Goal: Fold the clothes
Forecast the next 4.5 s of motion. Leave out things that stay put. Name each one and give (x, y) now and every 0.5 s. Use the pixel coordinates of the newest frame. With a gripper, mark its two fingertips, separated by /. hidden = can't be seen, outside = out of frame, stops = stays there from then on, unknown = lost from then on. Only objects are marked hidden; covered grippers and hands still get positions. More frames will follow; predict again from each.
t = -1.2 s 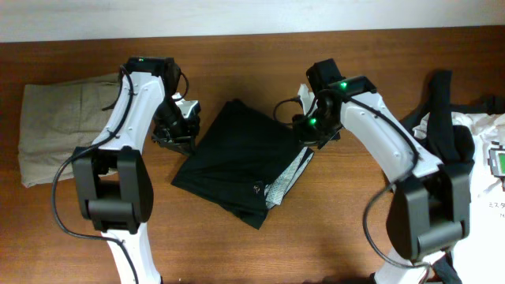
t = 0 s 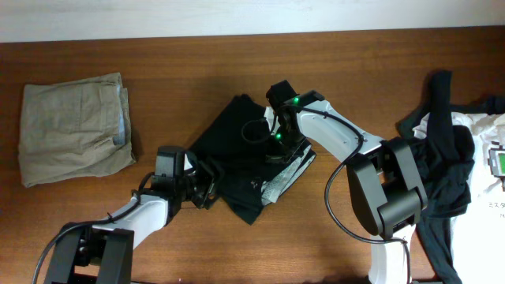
folded black shorts: (245, 158) (207, 147) (136, 140) (79, 135) stops
robot's left gripper: (224, 191)/(234, 169) (202, 127)/(202, 126) (61, 119)/(61, 119) (27, 148)/(54, 121) (154, 140)/(195, 177) (153, 140)/(194, 176) (153, 140)/(194, 177) (145, 94)/(192, 129) (157, 172)/(197, 191) (158, 173)/(197, 193)
robot's right gripper: (266, 163)/(266, 163) (281, 146)/(281, 146) (289, 145)/(289, 145) (288, 145)/(289, 145) (383, 173)/(438, 162) (396, 134)/(450, 140) (361, 170)/(399, 172) stops

